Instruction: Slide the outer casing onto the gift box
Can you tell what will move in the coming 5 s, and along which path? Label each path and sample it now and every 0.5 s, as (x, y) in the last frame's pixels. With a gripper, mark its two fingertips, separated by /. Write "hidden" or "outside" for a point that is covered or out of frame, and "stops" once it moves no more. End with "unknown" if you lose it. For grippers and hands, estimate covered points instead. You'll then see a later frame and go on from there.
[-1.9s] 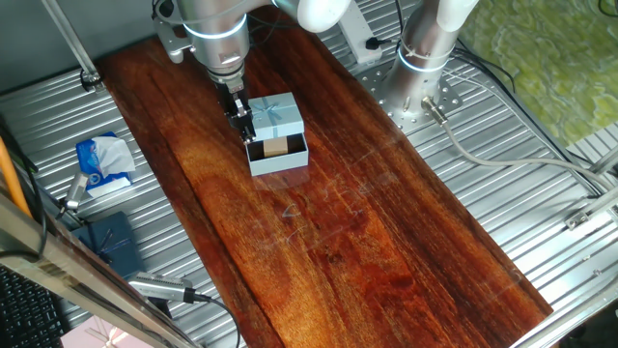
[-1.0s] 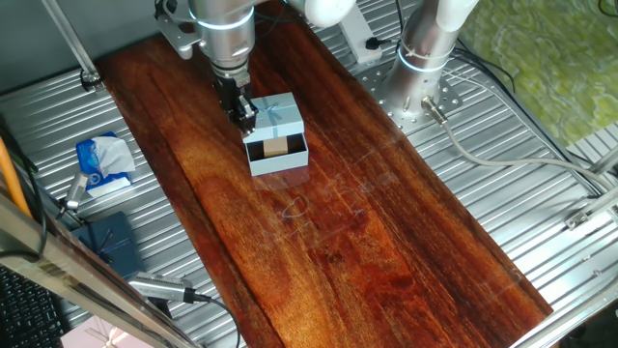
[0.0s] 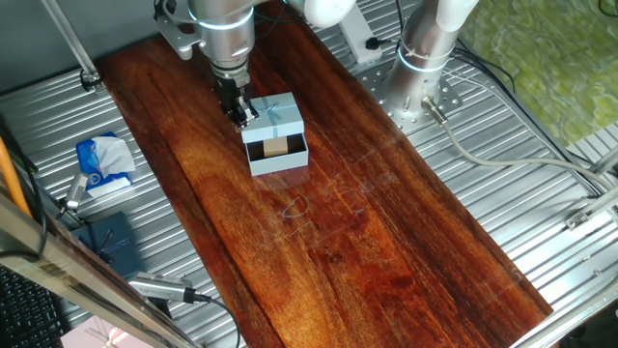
gripper: (239, 129)/(239, 128) (239, 129)/(239, 128) (239, 129)/(239, 128) (239, 129)/(239, 128) (248, 110)/(248, 110) (252, 99)/(252, 99) stops

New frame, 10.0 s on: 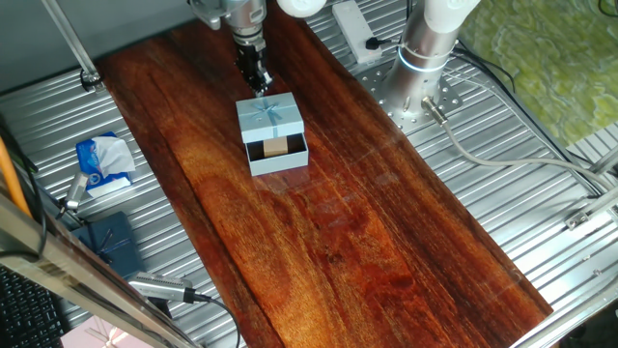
light blue box lid with ribbon: (269, 117) (269, 118) (270, 119) (271, 120) (271, 122) (272, 124) (272, 126) (272, 129) stops

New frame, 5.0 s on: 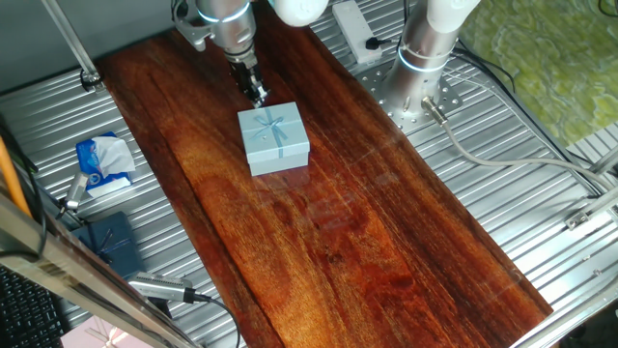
gripper: (257, 103)/(257, 103) (254, 102)/(254, 102) (252, 114)/(252, 114) (252, 117)/(252, 117) (252, 117)/(252, 117) (252, 117)/(252, 117) (255, 119)/(255, 119) (272, 132)/(272, 132) (277, 144)/(277, 144) (277, 149)/(277, 149) (275, 152)/(275, 152)

